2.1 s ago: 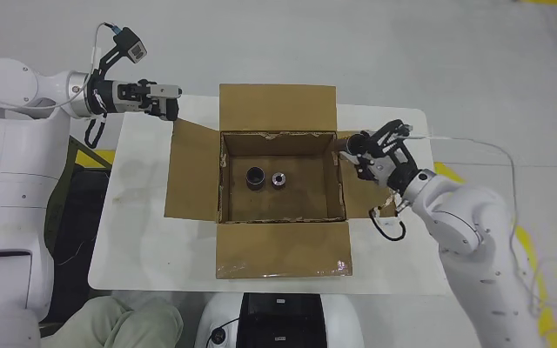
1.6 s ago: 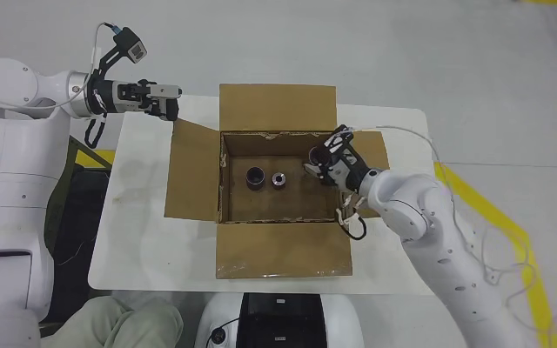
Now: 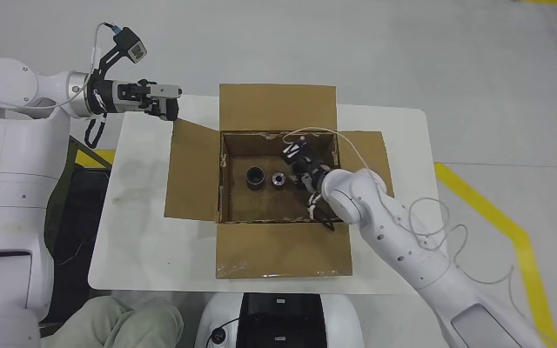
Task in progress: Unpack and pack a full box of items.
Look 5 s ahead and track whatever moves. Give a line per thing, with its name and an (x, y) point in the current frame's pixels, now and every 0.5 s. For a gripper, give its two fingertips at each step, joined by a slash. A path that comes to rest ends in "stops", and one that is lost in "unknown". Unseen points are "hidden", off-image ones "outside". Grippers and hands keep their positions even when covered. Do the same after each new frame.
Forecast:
brown cardboard box: (280, 178) (280, 178) (280, 178) (280, 178) (280, 178) (280, 178) (280, 178) (280, 178) (280, 178) (275, 179) (267, 179)
robot's right gripper: (289, 177)/(305, 164) (281, 182)/(314, 156) (274, 187)/(313, 152) (295, 193)/(332, 158) (345, 178)/(374, 159) (384, 166)/(407, 164) (380, 171)/(400, 173) (365, 182)/(384, 180) (369, 181)/(384, 173) (355, 179)/(368, 157) (312, 199)/(328, 170)

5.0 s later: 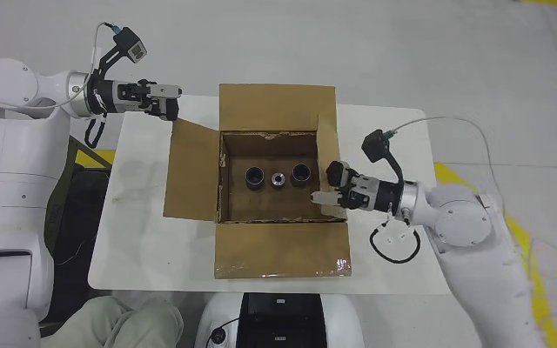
robot's left gripper: (184, 109)/(178, 91) (184, 109)/(178, 91) (184, 109)/(178, 91) (184, 109)/(178, 91) (184, 109)/(178, 91) (184, 109)/(178, 91) (184, 109)/(178, 91) (172, 115)/(164, 95) (186, 133)/(185, 119) (200, 130)/(186, 108) (227, 124)/(212, 102)
robot's right gripper: (312, 199)/(328, 170) (295, 212)/(315, 185) (294, 213)/(315, 186) (324, 189)/(343, 169) (355, 184)/(370, 169) stops

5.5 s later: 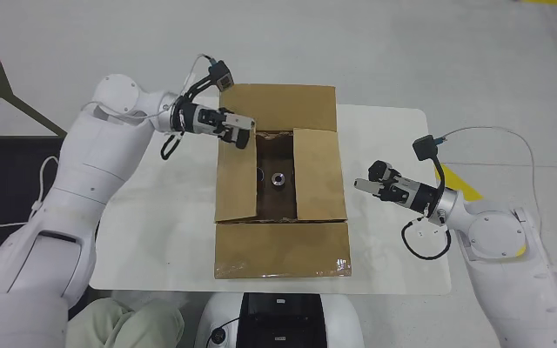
brown cardboard box: (280, 182) (280, 182) (280, 182) (280, 182) (280, 182) (280, 182) (280, 181) (280, 184) (280, 192) (280, 199) (280, 203)
robot's left gripper: (253, 139)/(250, 123) (256, 155)/(263, 145) (254, 158)/(264, 150) (233, 123)/(232, 106) (215, 122)/(222, 99) (225, 117)/(237, 93) (231, 105)/(234, 72) (230, 93)/(214, 51) (237, 94)/(212, 54) (240, 126)/(221, 86) (238, 146)/(225, 107)

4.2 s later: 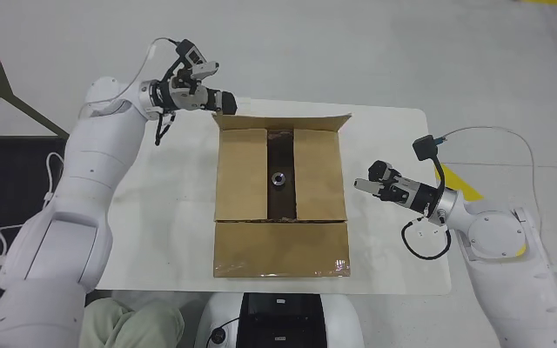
brown cardboard box: (280, 197) (280, 200) (280, 204) (280, 204) (280, 204) (280, 204) (280, 204) (280, 204) (280, 204) (280, 199) (279, 180)
robot's left gripper: (240, 104)/(213, 63) (238, 136)/(221, 97) (235, 148)/(224, 109) (232, 150)/(227, 114) stops
robot's right gripper: (355, 184)/(370, 169) (355, 184)/(370, 169) (355, 184)/(370, 169) (355, 184)/(370, 169) (355, 184)/(370, 169) (355, 184)/(370, 169) (364, 189)/(371, 186) (358, 229)/(365, 228) (348, 240)/(347, 243) (336, 246)/(329, 249) (352, 228)/(338, 225)

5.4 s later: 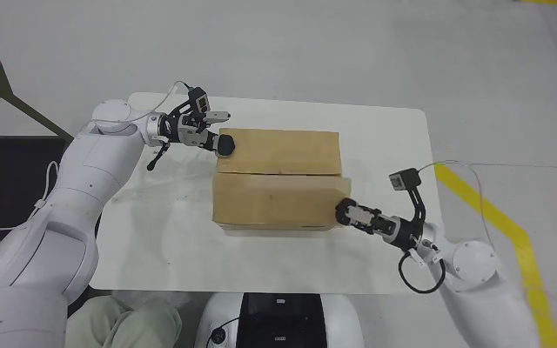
robot's left gripper: (232, 150)/(227, 114) (232, 150)/(227, 114) (232, 150)/(227, 114) (232, 150)/(227, 114) (233, 141)/(222, 103) (213, 126)/(192, 86) (181, 133)/(150, 99) (174, 139)/(140, 107) (157, 129)/(109, 98) (171, 163)/(132, 137) (180, 183)/(145, 163)
robot's right gripper: (349, 211)/(337, 207) (339, 196)/(333, 190) (339, 165)/(332, 169) (342, 157)/(334, 170) stops

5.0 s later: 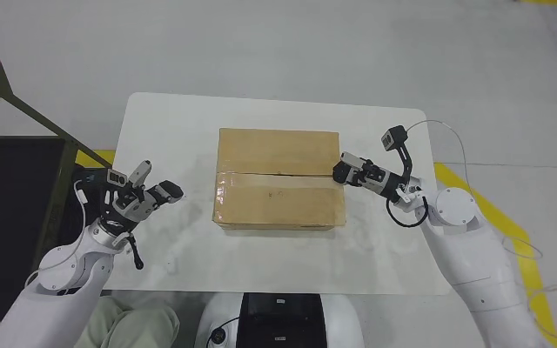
robot's left gripper: (180, 183)/(145, 163) (178, 181)/(139, 163) (188, 212)/(164, 197) (196, 202)/(178, 186) (196, 183)/(177, 166) (190, 168)/(162, 156) (190, 149)/(157, 140) (205, 139)/(166, 134) (245, 142)/(217, 138) (277, 143)/(262, 140) (307, 160)/(308, 158)

